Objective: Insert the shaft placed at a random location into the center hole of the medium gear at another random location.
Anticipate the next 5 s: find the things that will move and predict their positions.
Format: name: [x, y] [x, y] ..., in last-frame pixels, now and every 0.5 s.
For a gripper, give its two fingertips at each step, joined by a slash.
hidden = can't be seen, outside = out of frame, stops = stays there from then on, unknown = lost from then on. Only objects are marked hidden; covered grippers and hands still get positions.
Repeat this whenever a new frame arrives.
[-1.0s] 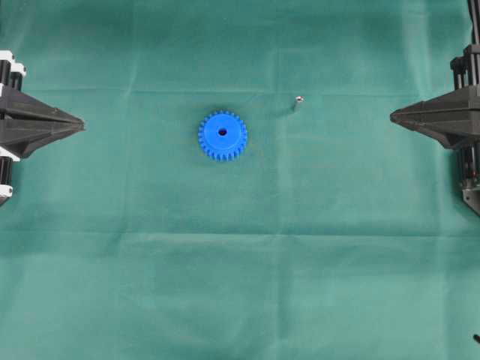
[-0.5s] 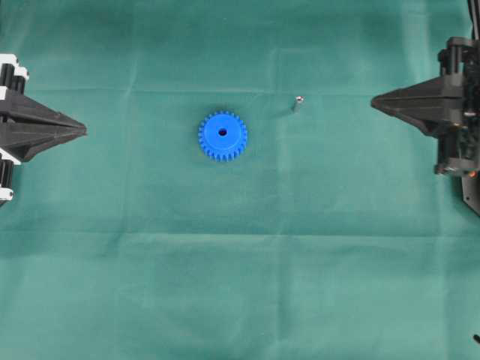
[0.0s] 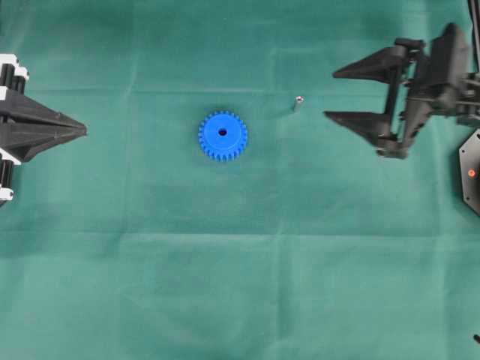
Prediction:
small metal shaft: [298, 103] [298, 103] [298, 103] [298, 101] [298, 96] [304, 86] [301, 87] [254, 110] [221, 123] [223, 126] [221, 127]
robot's right gripper: [319, 118]/[329, 69] [291, 113]/[304, 73] [285, 113]/[297, 77] [295, 101]/[297, 95] [295, 95]/[297, 89] [301, 85]/[303, 79] [298, 87]/[300, 80] [243, 111]/[244, 104] [216, 123]/[217, 116] stops

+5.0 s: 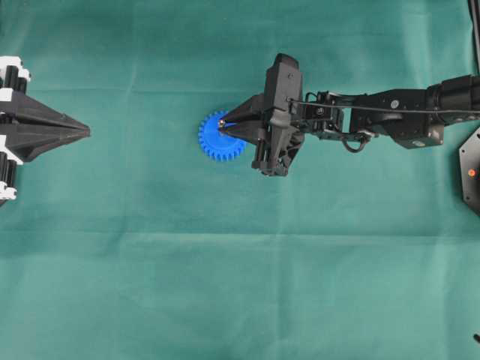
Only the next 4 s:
robot's right gripper: [217, 127]/[218, 120] [217, 118]/[218, 111] [215, 123]/[216, 116] [218, 123]/[219, 116] [218, 123]/[219, 116] [217, 128]/[218, 122] [217, 130]/[218, 123] [216, 131]/[217, 125] [213, 149]/[219, 112]

